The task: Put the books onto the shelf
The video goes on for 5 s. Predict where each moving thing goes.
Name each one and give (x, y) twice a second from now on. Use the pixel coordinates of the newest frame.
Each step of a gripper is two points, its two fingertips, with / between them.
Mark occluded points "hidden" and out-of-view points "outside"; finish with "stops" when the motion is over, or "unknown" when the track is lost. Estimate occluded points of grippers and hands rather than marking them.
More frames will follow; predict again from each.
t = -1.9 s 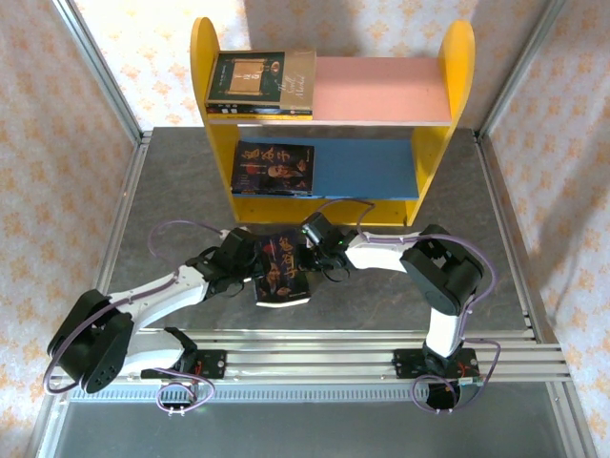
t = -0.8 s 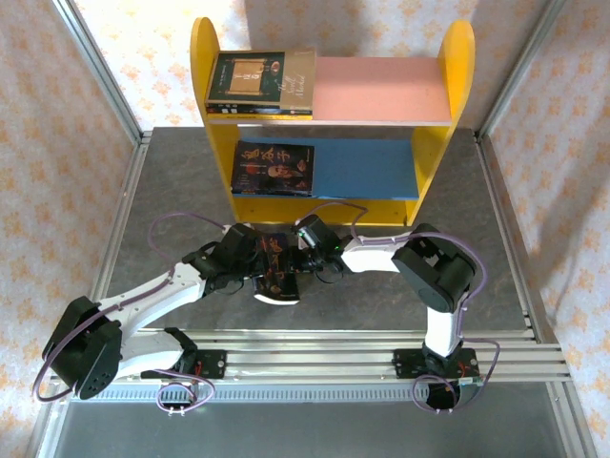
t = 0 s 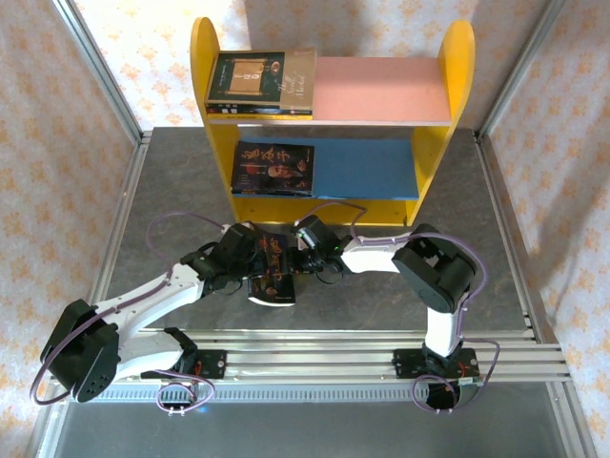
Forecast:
dark book with orange characters: (270, 267) (270, 267) (270, 266) (270, 263) (272, 257) (283, 229) (276, 190) (286, 180) (295, 171) stops
robot's left gripper: (255, 262)/(263, 261) (254, 264)/(261, 263) (256, 263)/(260, 263) (258, 260)/(262, 260) (262, 255)/(266, 255) (272, 230)/(275, 229) (267, 189)/(270, 187) (283, 174)/(285, 172) (288, 171)/(291, 170) stops
robot's right gripper: (281, 266)/(290, 266) (284, 267)/(289, 266) (282, 267)/(291, 266) (291, 266)/(301, 266) (312, 255)/(323, 255) (330, 226)/(345, 228) (334, 208)/(352, 219) (321, 199)/(333, 215) (321, 196)/(327, 214) (325, 191)/(327, 205) (327, 194)/(328, 198)

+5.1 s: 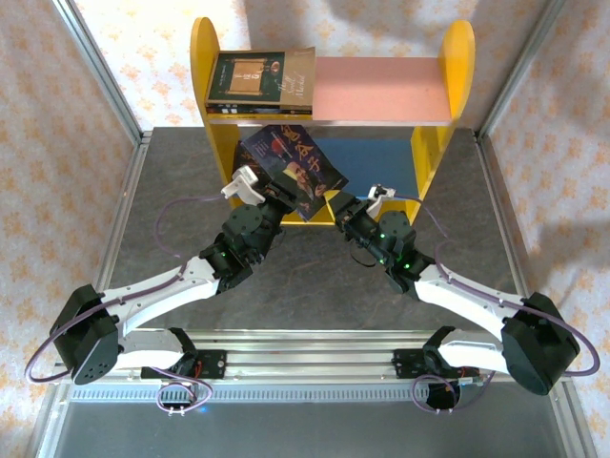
dark book with orange characters: (295, 169) (302, 170) (302, 166) (287, 160) (277, 163) (276, 163) stops
robot's left gripper: (287, 173)/(290, 171) (281, 176)/(288, 170) (256, 175)/(263, 169) (236, 192)/(246, 187) (214, 208)/(224, 202) (205, 214)/(215, 208) stops
robot's right gripper: (328, 194)/(328, 196) (338, 186)/(338, 187) (332, 177)/(332, 178) (319, 160)/(320, 160) (311, 165)/(312, 165) (312, 159)/(312, 159) stops

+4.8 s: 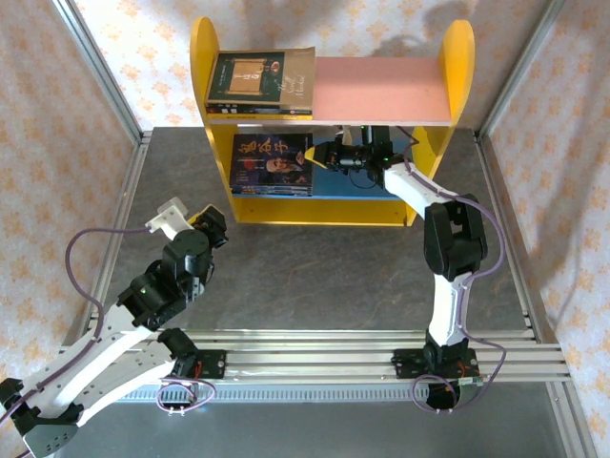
robot's left gripper: (201, 214)/(211, 207) (200, 215)/(211, 209) (201, 216)/(211, 209) (224, 216)/(239, 209) (237, 196)/(252, 189) (237, 198)/(252, 191) (238, 198)/(253, 191) (236, 197)/(251, 190) (216, 195)/(233, 188) (191, 201)/(216, 191) (161, 202)/(199, 186)
robot's right gripper: (308, 157)/(308, 157) (308, 158)/(308, 158) (307, 159)/(311, 162) (313, 159)/(321, 164) (309, 179)/(318, 183) (305, 182)/(313, 186) (304, 183)/(312, 187) (304, 183)/(312, 187) (311, 181)/(321, 185) (334, 190)/(351, 194) (370, 184)/(399, 190)

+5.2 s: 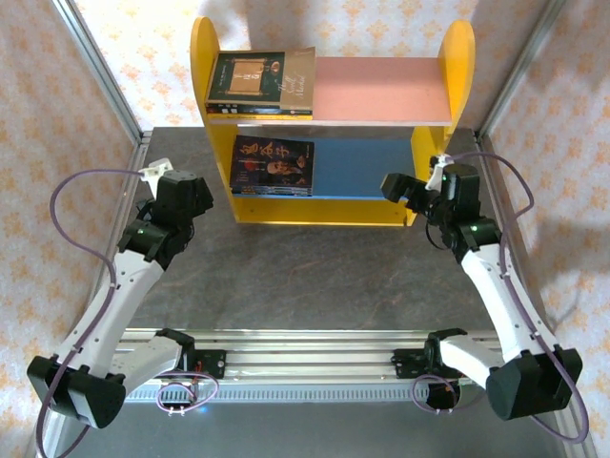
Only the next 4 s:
robot's left gripper: (155, 200)/(193, 185) (150, 222)/(185, 210) (158, 220)/(192, 208) (166, 216)/(200, 207) (169, 213)/(202, 205) stops
robot's right gripper: (388, 181)/(417, 191) (417, 191)/(450, 205) (422, 195)/(455, 205) (415, 206)/(448, 213) (417, 204)/(449, 212) (413, 211)/(444, 217) (407, 208)/(437, 213) stops

